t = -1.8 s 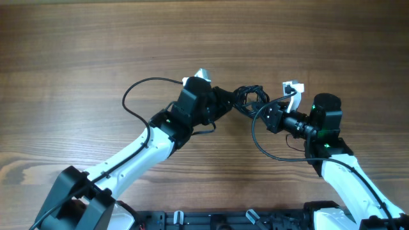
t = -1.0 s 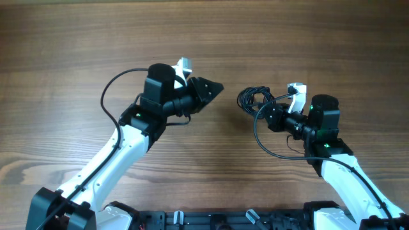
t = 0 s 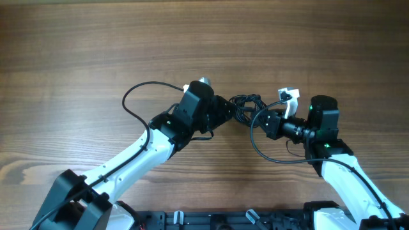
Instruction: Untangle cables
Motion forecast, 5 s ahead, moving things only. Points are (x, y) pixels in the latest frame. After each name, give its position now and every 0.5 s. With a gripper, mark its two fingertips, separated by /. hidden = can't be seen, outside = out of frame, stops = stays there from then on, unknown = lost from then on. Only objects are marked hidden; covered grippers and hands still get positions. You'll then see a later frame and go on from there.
tangled black cable bundle: (248, 109) (248, 111) (247, 113) (246, 115) (243, 113) (238, 110) (233, 106) (228, 101) (242, 102) (255, 104) (250, 109)
robot's left gripper: (228, 111)/(235, 107) (221, 94)/(226, 90) (240, 119)/(245, 114) (236, 122)/(239, 118) (236, 117)/(236, 116) (224, 99)/(224, 99) (209, 92)/(209, 92) (220, 91)/(220, 91) (230, 98)/(230, 98) (217, 85)/(217, 77) (242, 93)/(243, 92)
robot's right gripper: (252, 114)/(253, 114) (250, 116)/(251, 116) (251, 118)/(252, 117) (251, 119)/(251, 119) (241, 123)/(242, 123) (243, 116)/(244, 115) (244, 108)/(245, 107) (237, 109)/(250, 104) (240, 100)/(240, 100) (261, 102)/(261, 102) (251, 113)/(252, 113)

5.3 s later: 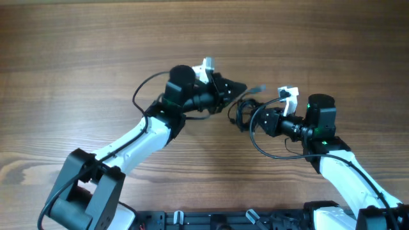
tangled black cable bundle: (247, 112) (238, 115) (238, 115) (239, 115) (239, 115) (236, 107) (230, 95) (234, 93) (236, 96) (237, 100) (239, 105)
robot's left gripper: (246, 87)/(246, 87) (221, 102)/(227, 92) (222, 120)/(230, 114) (224, 118)/(230, 114) (226, 113)/(233, 110) (230, 109)/(230, 109) (223, 79)/(223, 79) (229, 85)/(229, 85) (236, 92)/(236, 92) (226, 85)/(226, 85) (229, 98)/(249, 105)
robot's right gripper: (252, 112)/(254, 112) (249, 109)/(266, 115) (252, 100)/(264, 109) (252, 107)/(265, 118) (255, 105)/(269, 117) (254, 106)/(267, 119) (235, 98)/(240, 111) (248, 90)/(249, 103) (248, 94)/(248, 95) (245, 102)/(254, 101) (245, 106)/(245, 105)

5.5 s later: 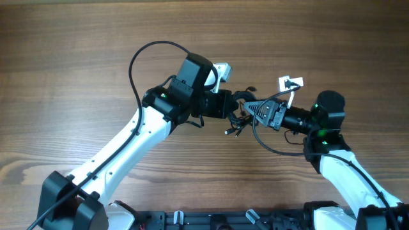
tangled black cable bundle: (242, 110) (233, 104) (225, 98) (223, 95) (227, 98) (234, 101) (237, 106) (235, 105) (241, 110) (247, 115) (248, 116)
robot's left gripper: (236, 105)/(236, 105) (223, 95)/(223, 95) (211, 88)/(212, 88) (214, 90)/(215, 90) (221, 94)/(222, 94) (230, 97)/(230, 97) (230, 107)/(230, 107) (224, 102)/(224, 102) (235, 109)/(235, 109) (232, 108)/(232, 108) (244, 116)/(244, 116)
robot's right gripper: (245, 105)/(248, 103) (234, 110)/(241, 101) (240, 107)/(250, 105) (238, 107)/(247, 108) (240, 104)/(248, 106) (243, 96)/(251, 99) (278, 95)/(285, 108) (249, 102)/(262, 100) (256, 101)/(273, 113) (264, 108)/(279, 124) (251, 102)/(263, 99)

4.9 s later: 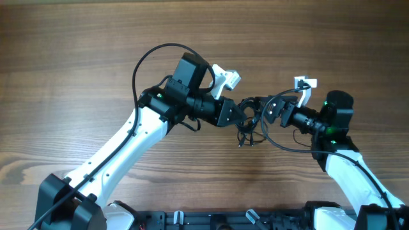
tangled black cable bundle: (251, 119) (234, 105) (234, 112) (234, 117) (230, 116) (229, 111) (228, 106) (230, 108) (238, 113) (242, 111) (246, 109)
robot's left gripper: (245, 117)/(245, 117) (234, 92)/(234, 92) (232, 106)/(232, 106) (238, 112)/(238, 112) (241, 115)/(241, 115) (229, 102)/(229, 102) (228, 102)/(228, 102) (222, 96)/(222, 96) (236, 113)/(236, 113) (225, 109)/(240, 116) (226, 95)/(242, 99)
robot's right gripper: (254, 100)/(267, 97) (231, 123)/(242, 118) (244, 113)/(248, 108) (243, 114)/(246, 109) (239, 111)/(240, 111) (239, 111)/(244, 107) (242, 113)/(242, 113) (253, 104)/(266, 114) (241, 110)/(248, 96) (252, 99)/(252, 99) (253, 102)/(254, 103)

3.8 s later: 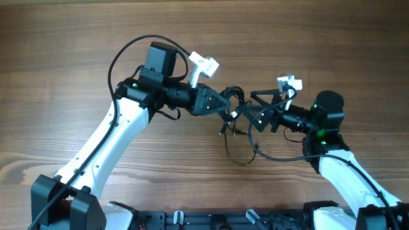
tangled black cable bundle: (236, 114) (241, 112) (245, 110) (247, 108) (243, 108) (241, 111) (242, 111) (241, 110) (239, 106) (240, 106) (244, 113)
robot's left gripper: (230, 105)/(230, 105) (235, 116)/(241, 122) (224, 96)/(240, 100) (236, 97)/(246, 99) (238, 97)/(238, 97) (241, 100)/(242, 100) (244, 102)/(245, 102) (238, 104)/(239, 104) (240, 112)/(240, 112) (240, 106)/(240, 107) (229, 109)/(229, 109)
robot's right gripper: (241, 108)/(251, 94) (246, 104)/(246, 104) (253, 103)/(253, 103) (254, 102)/(254, 102) (264, 93)/(267, 96) (243, 100)/(244, 102) (247, 96)/(248, 98) (280, 80)/(280, 80) (291, 89)/(293, 104) (244, 103)/(248, 108) (275, 82)/(275, 82)

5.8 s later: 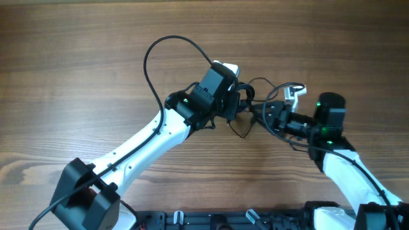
tangled black cable bundle: (245, 103) (243, 108) (245, 109) (253, 112) (237, 103) (240, 106) (239, 104) (227, 97) (231, 106) (228, 104) (216, 94)
robot's left gripper: (233, 99)/(233, 99) (232, 105)/(233, 105) (235, 107)/(236, 107) (240, 116)/(241, 116) (222, 100)/(222, 100) (236, 106)/(236, 106) (234, 98)/(234, 98) (210, 92)/(210, 92) (217, 93)/(217, 93) (216, 92)/(216, 92) (191, 83)/(191, 83)
robot's right gripper: (251, 108)/(254, 115) (255, 102)/(257, 104) (252, 92)/(252, 92) (291, 65)/(291, 64) (279, 101)/(281, 107) (244, 113)/(250, 111) (243, 108)/(243, 108) (269, 100)/(269, 100) (265, 105)/(275, 102) (244, 118)/(244, 118) (282, 123)/(284, 128)

